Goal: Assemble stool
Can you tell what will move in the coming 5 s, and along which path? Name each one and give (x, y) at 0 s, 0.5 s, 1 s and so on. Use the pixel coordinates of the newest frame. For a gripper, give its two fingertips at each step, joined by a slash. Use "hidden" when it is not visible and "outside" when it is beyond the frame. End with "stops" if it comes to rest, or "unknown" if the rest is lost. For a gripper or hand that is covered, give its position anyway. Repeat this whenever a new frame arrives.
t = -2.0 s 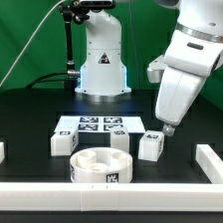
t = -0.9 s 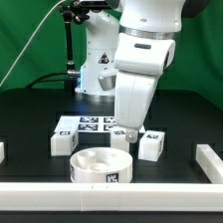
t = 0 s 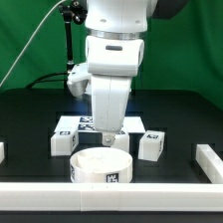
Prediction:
round white stool seat: (101, 168) (101, 168) (101, 168) (102, 169) (103, 171) (112, 172) (143, 175) (167, 176) (183, 175) stops
gripper: (108, 142)/(110, 124) (97, 155)/(97, 135) (102, 163)/(101, 142) (103, 163)/(102, 149) (102, 156)/(102, 155) (102, 156)/(102, 155) (138, 161)/(138, 159) (166, 161)/(165, 160) (181, 162)/(180, 161) (181, 166)/(180, 157) (180, 154)/(179, 134)

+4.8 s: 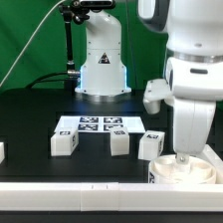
gripper: (183, 164)/(181, 145) (160, 141)/(161, 122) (138, 139)/(142, 121) (126, 138)/(149, 125) (125, 134)/(157, 125) (121, 136)/(157, 137) (128, 135)/(164, 139) (130, 135)/(165, 138) (131, 133)/(168, 134) (129, 135)/(164, 136) (133, 142)/(169, 144)

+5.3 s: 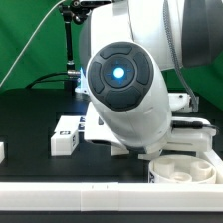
white stool leg with tags: (152, 145) (152, 145) (153, 145) (155, 131) (158, 124) (165, 116) (174, 105) (178, 118) (182, 127) (185, 134) (188, 140)
gripper: (136, 148)/(171, 149) (139, 151)/(172, 152) (144, 151)/(162, 151) (147, 128)/(167, 127) (148, 127)/(168, 126) (152, 110)/(175, 107) (162, 100)/(186, 98) (167, 106)/(193, 103) (169, 111)/(195, 108) (175, 113)/(201, 110) (178, 123)/(202, 120)

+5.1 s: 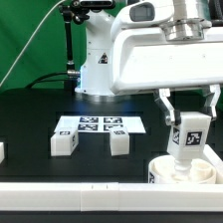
white stool leg with tags: (189, 141) (186, 143) (185, 146) (184, 152) (183, 157) (180, 158) stops
gripper: (179, 123)/(203, 121) (172, 128)/(195, 125) (178, 128)/(201, 126) (176, 134)/(199, 132) (172, 141)/(195, 138) (165, 142)/(201, 138) (166, 136)/(210, 131) (164, 131)/(209, 127) (163, 138)/(208, 132) (160, 136)/(205, 129) (154, 139)/(200, 133)

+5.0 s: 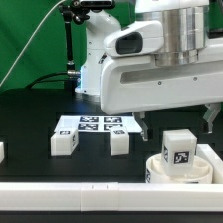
white stool leg with tags: (179, 158) (179, 158) (180, 158) (179, 157) (179, 156) (185, 156) (192, 155) (197, 154) (199, 154) stops
gripper: (154, 139)/(200, 133) (154, 141)/(200, 135) (166, 141)/(193, 137) (168, 140)/(191, 137) (169, 137)/(192, 138) (182, 135)/(200, 139) (189, 135)/(202, 139) (201, 133)/(205, 140) (210, 133)/(205, 142) (212, 132)/(204, 143) (217, 119)/(211, 134)

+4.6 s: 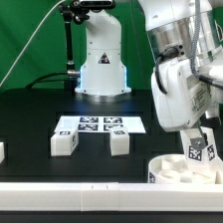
gripper: (213, 130)/(203, 145) (215, 120)/(212, 135) (201, 114)/outside (197, 116)/outside (195, 121)/outside (198, 125)/outside (194, 138)/(218, 126) (194, 144)/(215, 132) (195, 147)/(215, 135) (198, 144)/(210, 138) (192, 143)/(212, 139)

